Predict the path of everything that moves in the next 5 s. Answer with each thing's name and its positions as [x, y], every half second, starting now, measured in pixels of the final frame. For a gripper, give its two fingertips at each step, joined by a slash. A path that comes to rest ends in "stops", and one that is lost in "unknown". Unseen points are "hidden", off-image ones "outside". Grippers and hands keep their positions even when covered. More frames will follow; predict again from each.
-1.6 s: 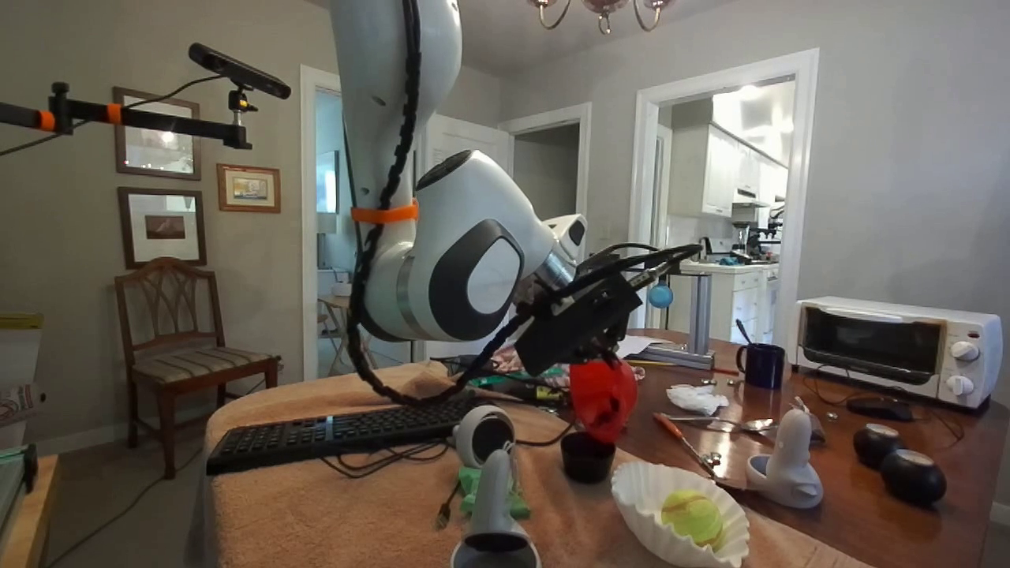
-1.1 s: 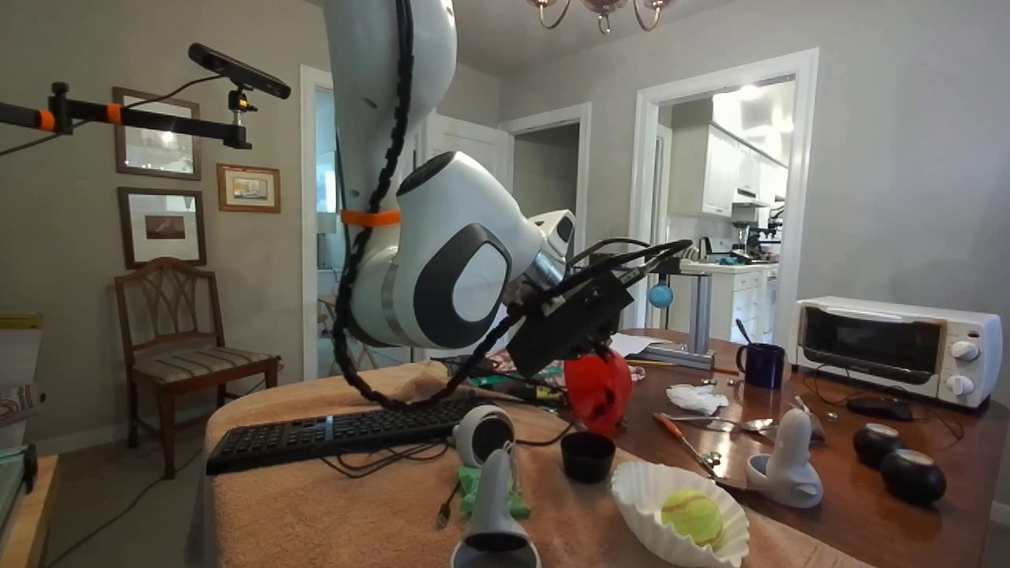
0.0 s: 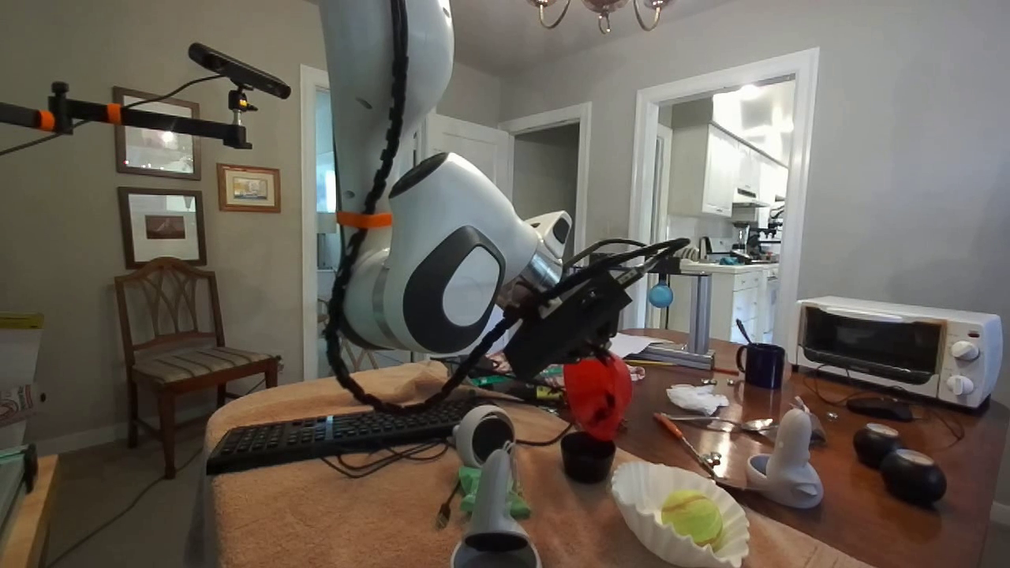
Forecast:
red plastic bowl: [597, 394] [598, 394] [600, 393] [599, 394] [603, 392] [606, 385] [607, 375] [608, 365] [609, 366] [616, 368] [642, 362]
gripper: [605, 358]/[604, 359] [613, 355]/[611, 357] [607, 355]/[606, 356] [606, 355]/[604, 356] [606, 355]/[604, 356] [625, 367]/[623, 368] [609, 370]/[607, 370] [630, 356]/[628, 356] [631, 355]/[629, 354] [643, 366]/[641, 365] [662, 363]/[661, 361]

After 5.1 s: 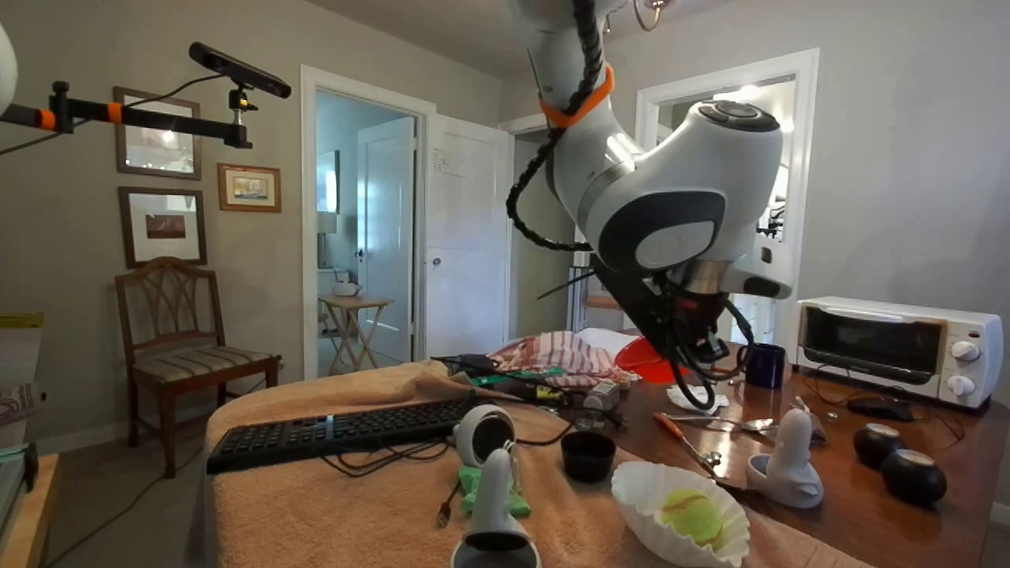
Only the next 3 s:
red plastic bowl: [650, 360] [656, 383] [658, 396] [659, 420] [653, 431] stops
gripper: [675, 363]/[674, 362] [684, 389]/[683, 387] [680, 404]/[679, 402] [681, 433]/[680, 431] [672, 442]/[671, 440] [671, 450]/[664, 434] [698, 454]/[669, 411]

